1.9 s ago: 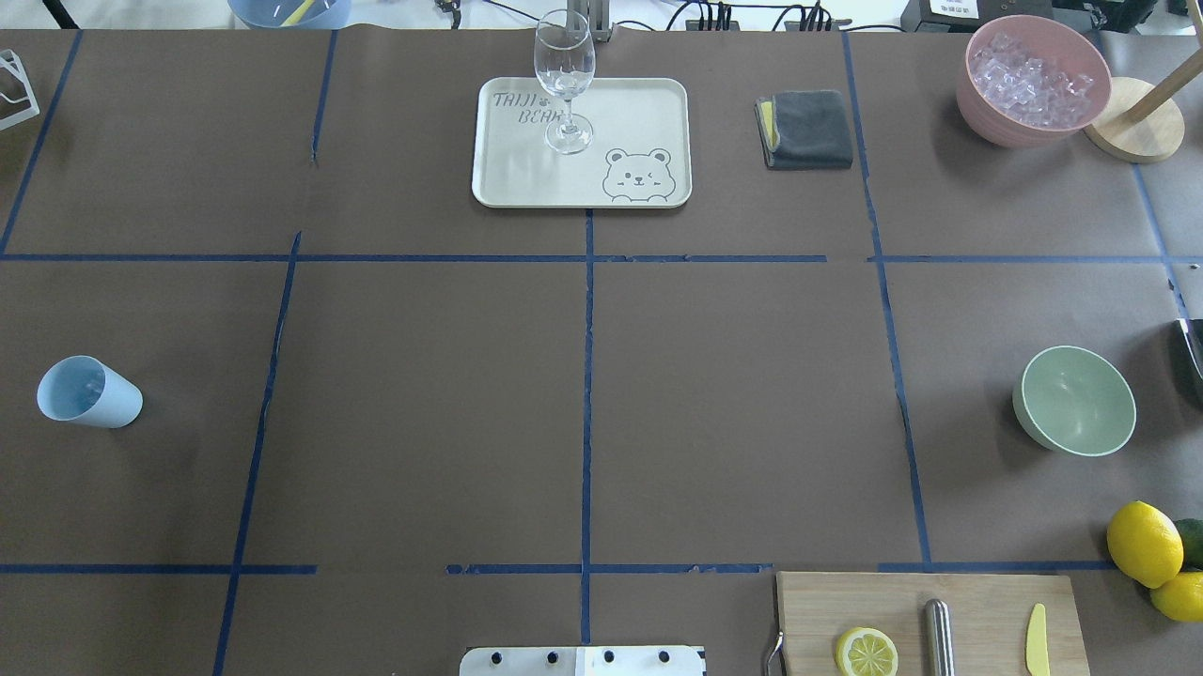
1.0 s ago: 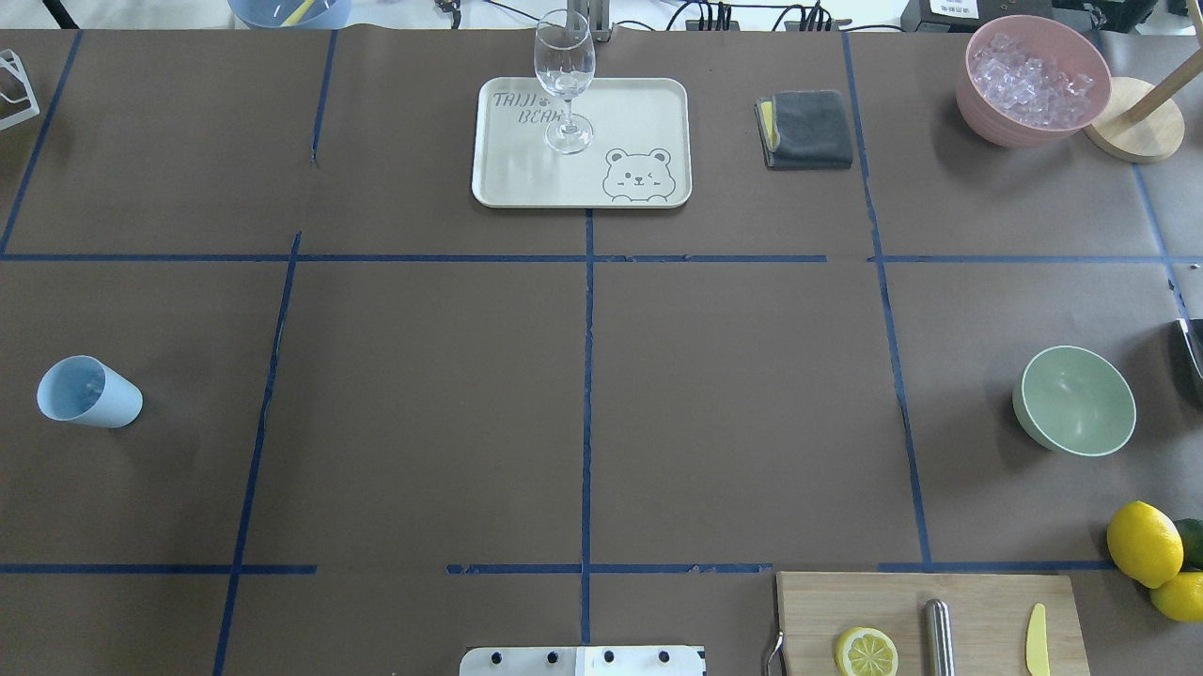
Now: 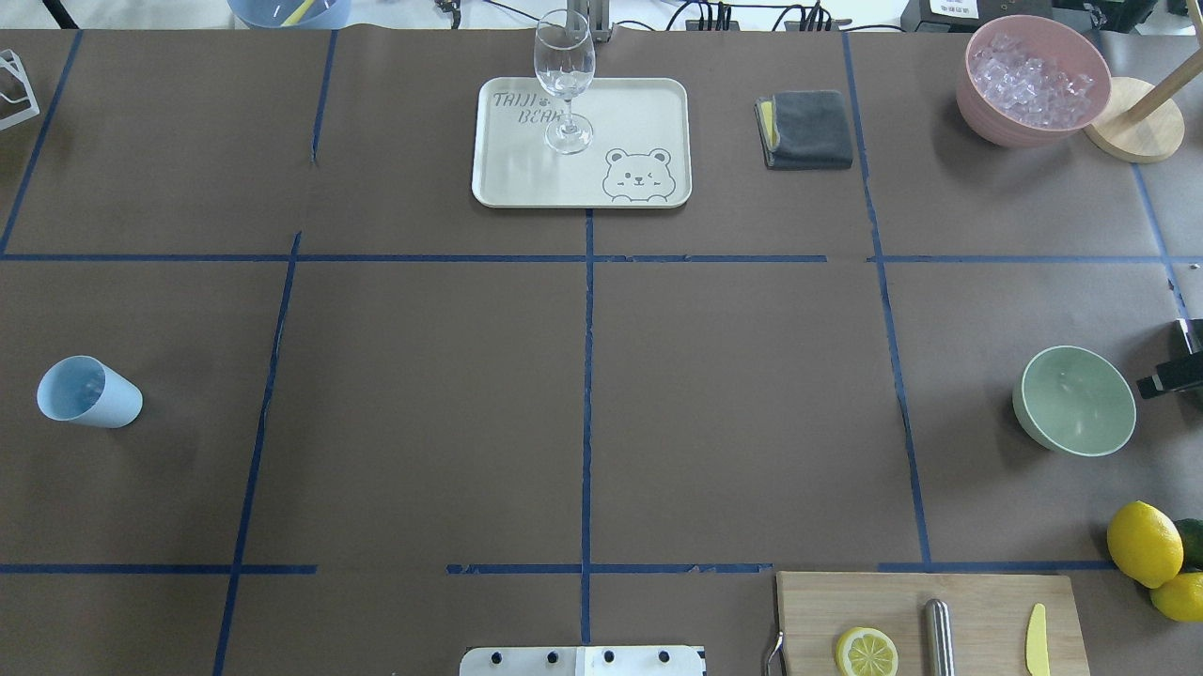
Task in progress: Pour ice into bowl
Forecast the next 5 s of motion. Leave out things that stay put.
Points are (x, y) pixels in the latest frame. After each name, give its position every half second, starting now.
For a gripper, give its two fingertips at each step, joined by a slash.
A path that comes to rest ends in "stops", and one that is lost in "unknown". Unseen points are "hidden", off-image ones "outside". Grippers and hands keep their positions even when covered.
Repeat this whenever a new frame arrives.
green bowl: (1073, 400) (1073, 400) (1072, 400) (1067, 400) (1059, 398) (954, 347) (747, 334) (507, 378) stops
robot's right gripper: (1146, 389)/outside (1123, 401)/(1189, 401) (1091, 401)/(1152, 405) (1080, 407)/(1133, 409) (1093, 404)/(1098, 404) (1003, 358)/(1007, 359) (736, 373)/(740, 375) (555, 407)/(559, 409) (534, 403)/(555, 415) (538, 309)/(602, 355) (612, 267)/(676, 315)

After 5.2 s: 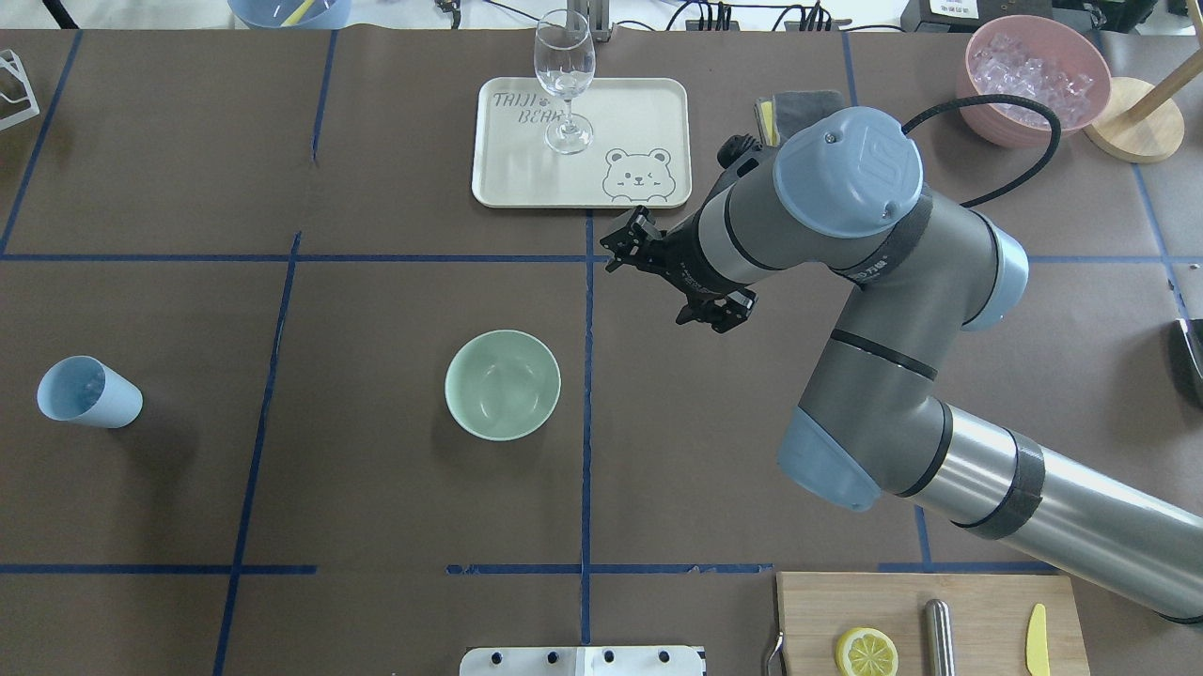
robot's left gripper: outside outside/(47, 361) outside/(61, 409) (7, 429)/(76, 441) (44, 441)/(111, 453) (37, 429)/(106, 439) (34, 404)/(105, 410) (43, 382)/(116, 387) (55, 377)/(128, 381) (64, 374)/(136, 379) (75, 371)/(146, 375)
robot's right gripper: (614, 267)/(678, 315) (618, 268)/(681, 315) (628, 272)/(691, 316) (633, 274)/(696, 317) (643, 278)/(704, 321) stops

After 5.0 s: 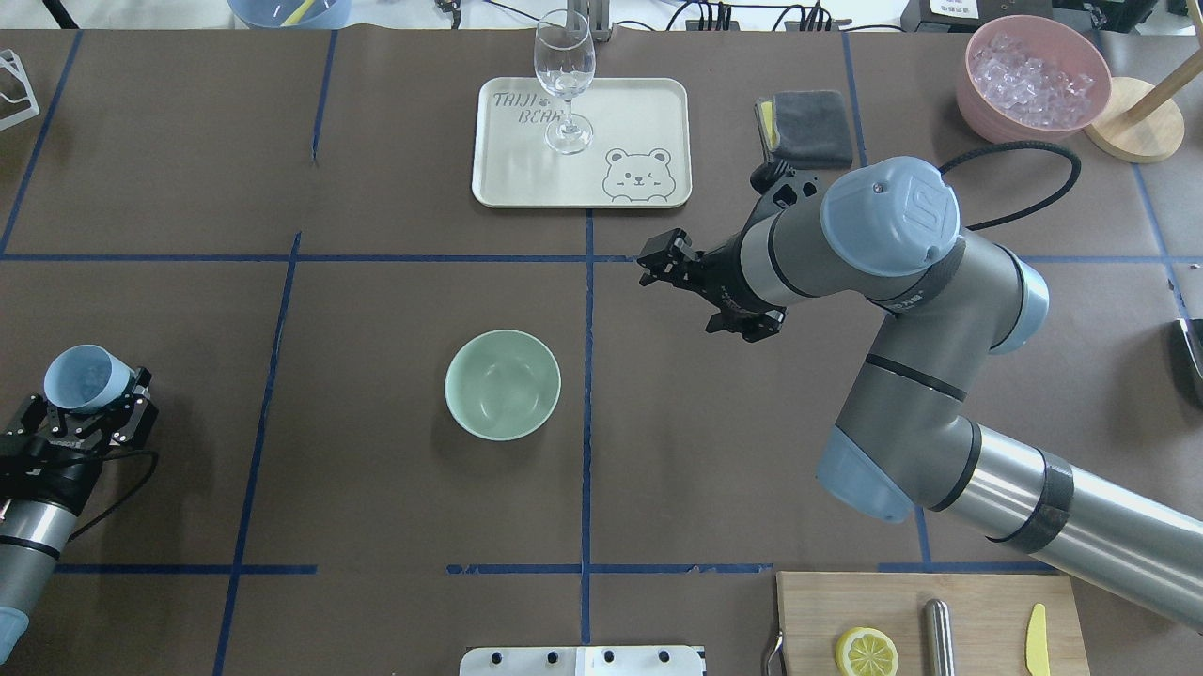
light blue cup: (94, 381) (123, 352) (184, 311) (281, 306) (389, 311) (414, 323) (399, 346) (395, 346) (393, 342) (391, 339) (374, 339)
small pile of ice cubes: hidden hidden hidden hidden (400, 319) hidden hidden hidden hidden (506, 392) (506, 392)
robot's left gripper: (75, 370)/(146, 374) (103, 347)/(155, 351) (179, 294)/(233, 308) (295, 273)/(350, 293) (381, 286)/(434, 313) (391, 292)/(429, 324) (395, 310)/(407, 340) (418, 310)/(403, 333) (414, 310)/(390, 330) (405, 305)/(385, 325) (371, 294)/(373, 318)
robot's right gripper: (647, 280)/(707, 323) (647, 280)/(707, 322) (648, 277)/(709, 320) (666, 276)/(726, 319) (709, 279)/(767, 323) (719, 284)/(777, 327) (727, 286)/(785, 329) (737, 286)/(794, 329) (739, 286)/(796, 330) (742, 285)/(799, 328) (752, 279)/(809, 323)

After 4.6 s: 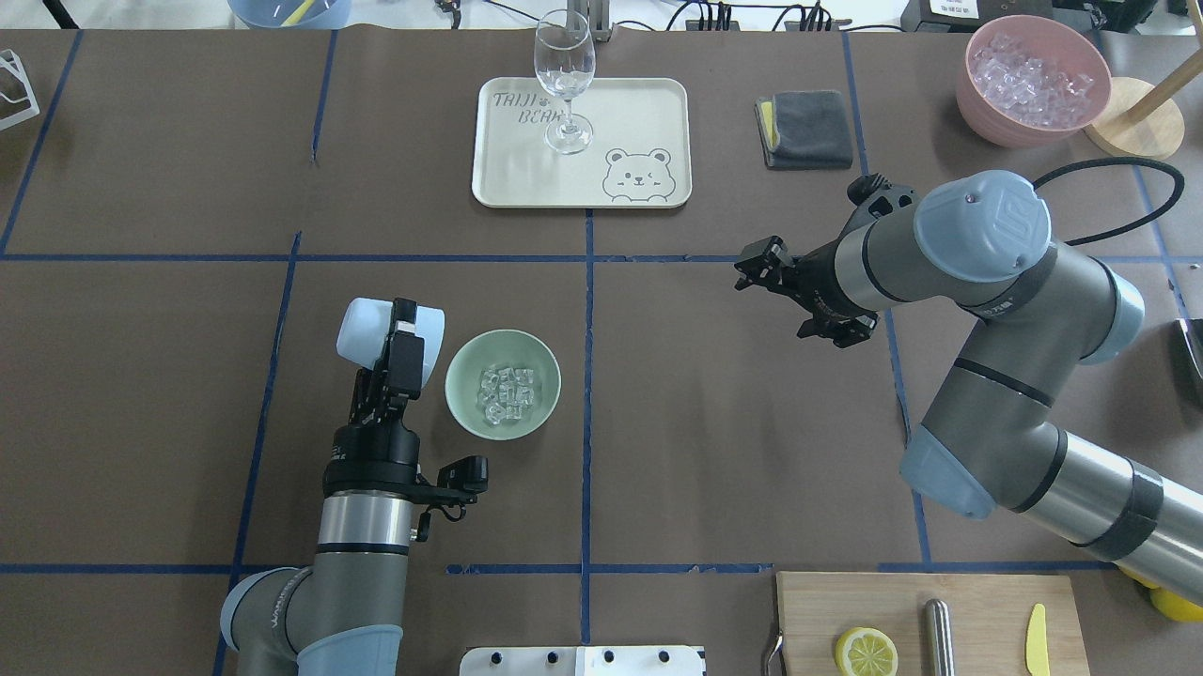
light blue cup: (391, 338) (370, 339) (349, 340) (328, 342) (328, 323) (328, 304) (330, 241) (344, 137) (324, 121) (213, 174) (95, 245)
robot's left gripper: (401, 302)/(383, 323) (365, 295)/(369, 319) (346, 304)/(357, 328) (323, 303)/(346, 327) (295, 294)/(330, 318) (312, 289)/(340, 314) (332, 187)/(344, 218) (353, 70)/(367, 116) (310, 93)/(352, 139) (212, 165)/(268, 181) (80, 243)/(134, 246)

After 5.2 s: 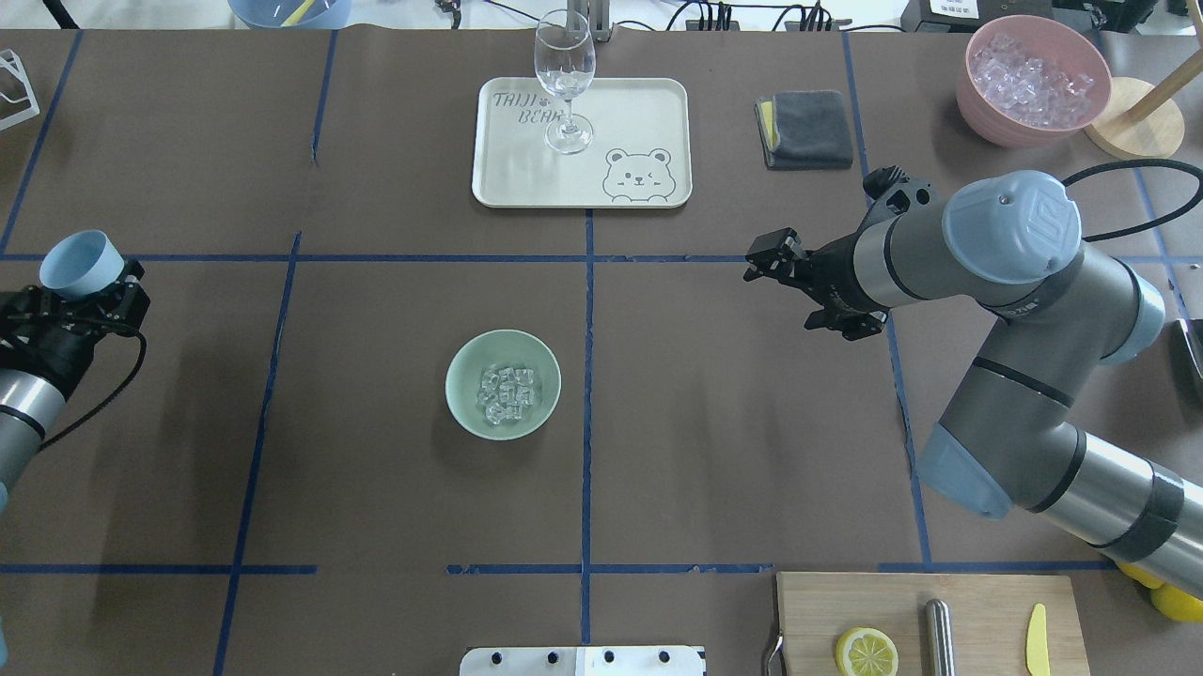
light blue cup: (86, 269) (101, 328) (99, 359) (89, 373) (84, 382) stops
robot's left gripper: (83, 265)/(136, 266) (95, 327)/(147, 326) (91, 350)/(143, 350) (76, 359)/(129, 360) (69, 379)/(140, 383) (63, 408)/(133, 417) (37, 425)/(107, 442) outside/(14, 500) outside outside outside
robot's right gripper: (750, 276)/(806, 320) (749, 274)/(805, 318) (748, 274)/(804, 318) (747, 275)/(803, 319) (747, 277)/(803, 321) (746, 280)/(802, 324) (746, 282)/(802, 326) (731, 292)/(788, 336) (673, 370)/(736, 408) (579, 417)/(650, 449) (528, 403)/(597, 429)

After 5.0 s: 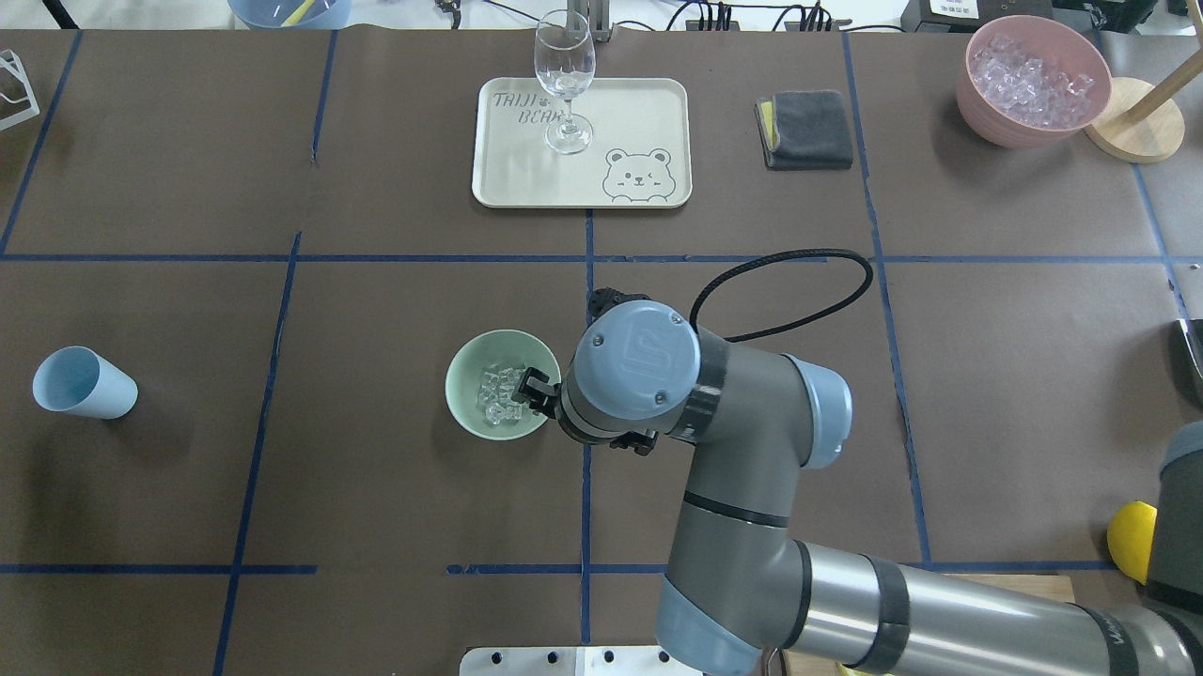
green bowl: (502, 385) (502, 385) (502, 385) (495, 378) (530, 355) (770, 346) (904, 348) (978, 353) (1016, 355) (1013, 355) (1008, 361)
small pile of ice cubes: (506, 392) (506, 392) (506, 392) (500, 389) (531, 368) (756, 361) (884, 362) (955, 365) (991, 367) stops
robot's right gripper: (528, 403)/(596, 429) (533, 397)/(594, 418) (547, 402)/(570, 410) (544, 394)/(548, 396) (630, 370)/(634, 371) (817, 367)/(821, 368) (1011, 353)/(1015, 354) (1049, 362)/(1053, 362) (1047, 368)/(1050, 369) (1043, 369)/(1047, 370) (1038, 374)/(1045, 375)

